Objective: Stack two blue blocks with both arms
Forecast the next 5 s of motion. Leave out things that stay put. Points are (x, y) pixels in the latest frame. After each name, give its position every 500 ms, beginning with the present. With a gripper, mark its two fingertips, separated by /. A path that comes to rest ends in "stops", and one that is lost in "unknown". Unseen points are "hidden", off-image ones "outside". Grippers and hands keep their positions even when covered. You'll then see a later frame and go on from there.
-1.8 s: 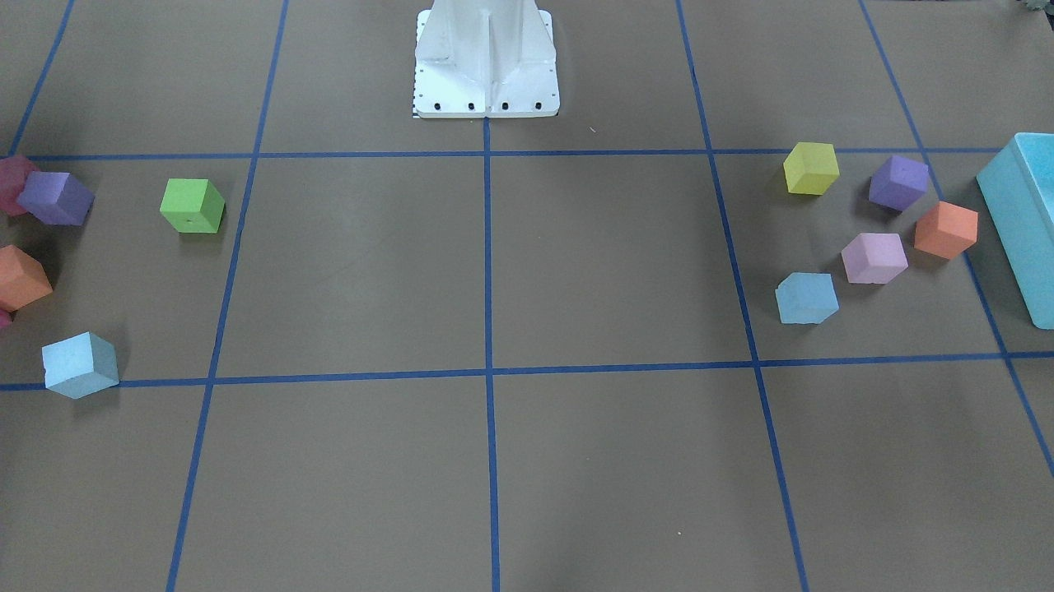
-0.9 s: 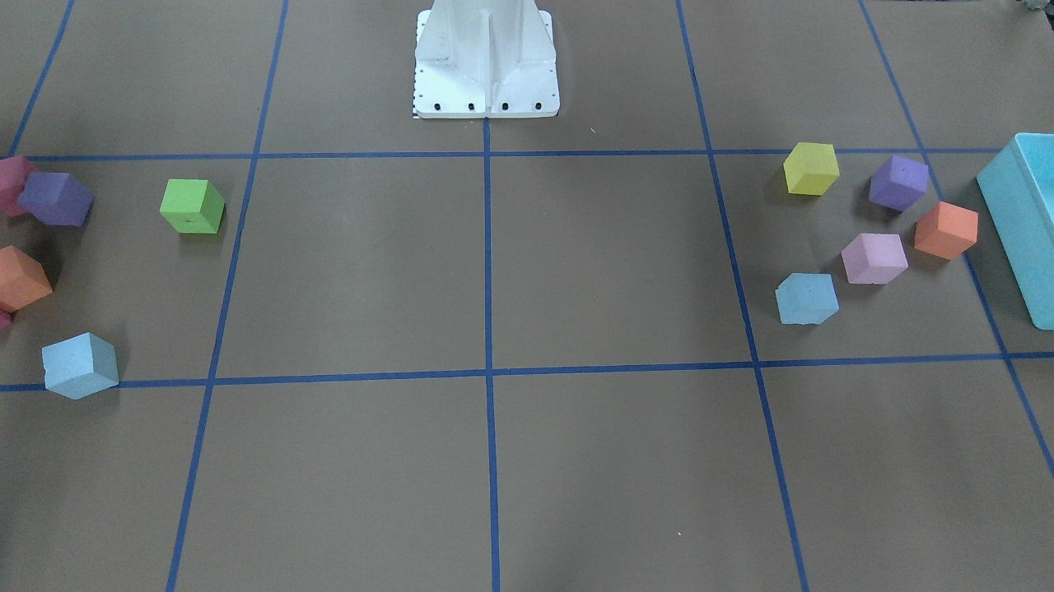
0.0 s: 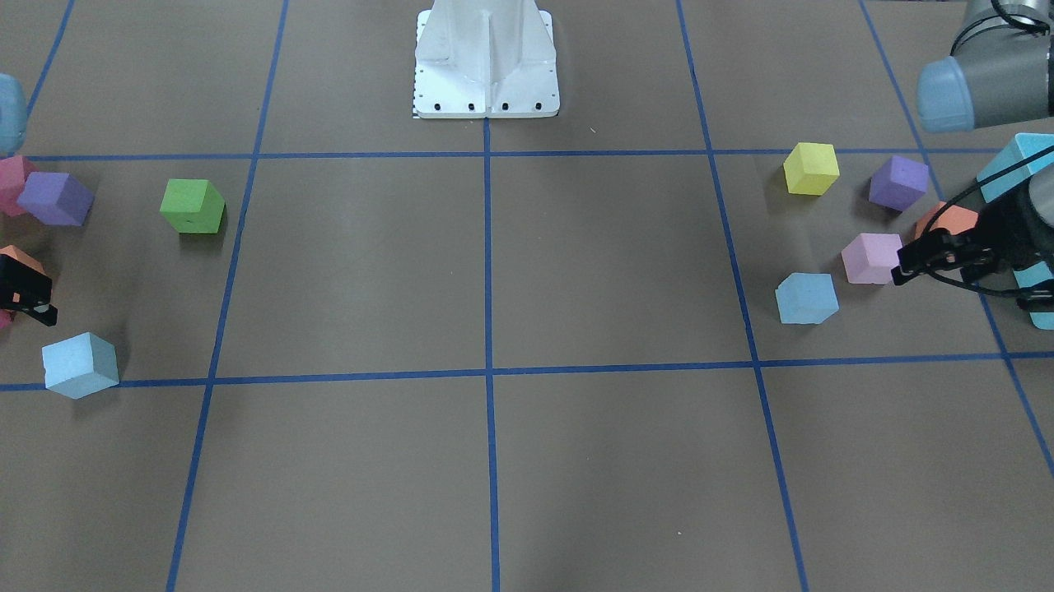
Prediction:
light blue block: (79, 365) (79, 365) (79, 365) (79, 365) (79, 365) (79, 365) (79, 365) (79, 365) (79, 365) (111, 363) (200, 359)
light blue block: (807, 298) (807, 298) (807, 298) (807, 298) (804, 297) (799, 297) (795, 296) (795, 295) (794, 295) (792, 293) (787, 288)
robot's left gripper: (964, 278)/(899, 278) (879, 293)/(819, 293) (857, 311)/(799, 310) (852, 306)/(796, 304) (831, 298)/(778, 297) (823, 297)/(770, 296) (816, 298)/(772, 297) (810, 298)/(775, 298) (809, 298)/(776, 298) (808, 296)/(776, 296) (818, 283)/(786, 283)
robot's right gripper: (52, 320)/outside (89, 343)/(11, 363) (101, 360)/(26, 383) (93, 359)/(18, 381) (89, 358)/(13, 379) (91, 358)/(17, 377) (96, 362)/(23, 381) (116, 368)/(47, 385) (113, 363)/(45, 381) (107, 364)/(62, 377) (150, 371)/(109, 382)

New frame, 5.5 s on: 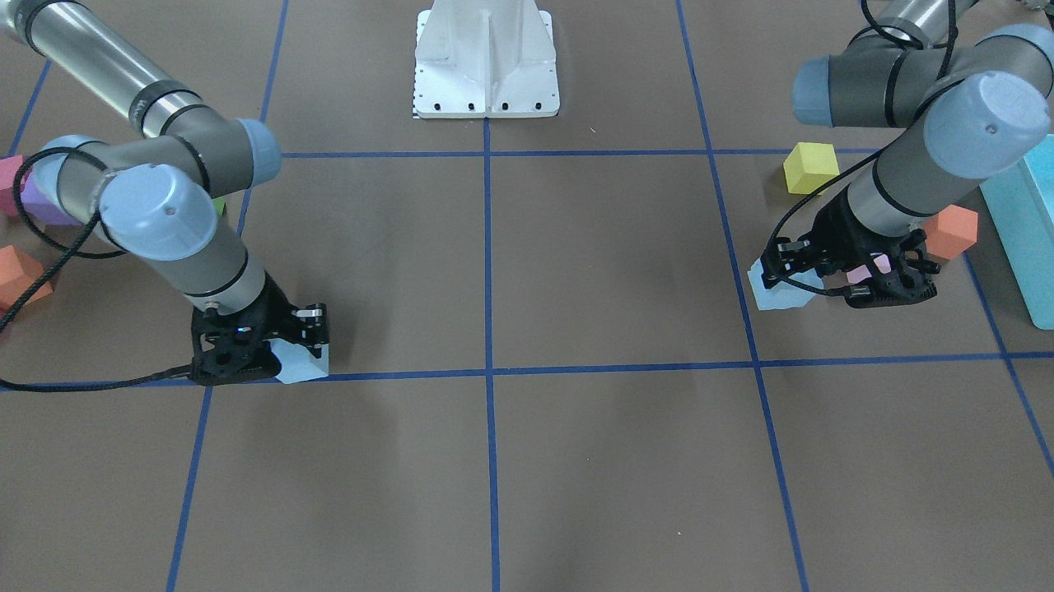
light blue block: (296, 354) (369, 322) (441, 291) (479, 281) (485, 286) stops
light blue block: (782, 283) (757, 282) (731, 281) (716, 280) (712, 280) (709, 280) (645, 279) (572, 278) (509, 278) (500, 279) (490, 281)
robot's left gripper: (802, 280)/(767, 282) (768, 283)/(732, 288) (748, 280)/(713, 285) (734, 276)/(699, 282) (731, 275)/(696, 280) (729, 275)/(695, 280) (686, 280)/(650, 286) (588, 289)/(551, 293) (526, 277)/(490, 278) (508, 277)/(472, 276) (508, 279)/(470, 278)
robot's right gripper: (314, 354)/(275, 360) (422, 305)/(384, 307) (472, 274)/(435, 276) (500, 281)/(464, 283) (503, 286)/(467, 289) (514, 284)/(457, 288) (488, 309)/(425, 312) (363, 366)/(293, 376) (298, 386)/(227, 398) (287, 388)/(216, 401) (285, 388)/(214, 402)

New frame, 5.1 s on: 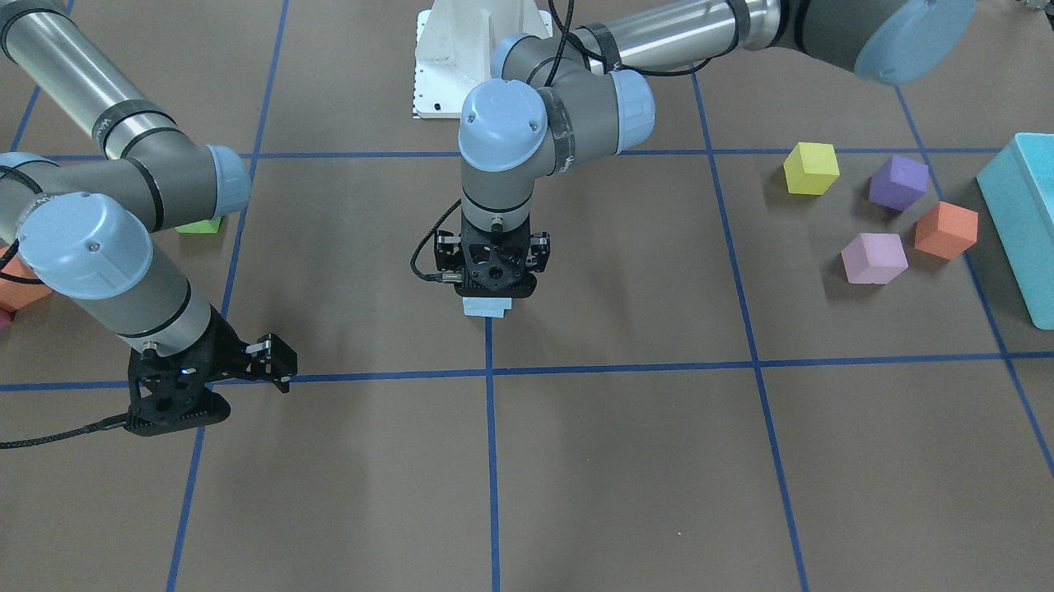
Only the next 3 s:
robot's left gripper: (513, 280)/(465, 278) (518, 274)/(456, 273) (556, 276)/(489, 272) (795, 292)/(724, 279) (1039, 279)/(971, 266) outside/(1021, 219) outside/(1023, 210)
robot's right gripper: (285, 387)/(214, 401) (279, 384)/(208, 401) (163, 379)/(86, 396) outside outside outside outside

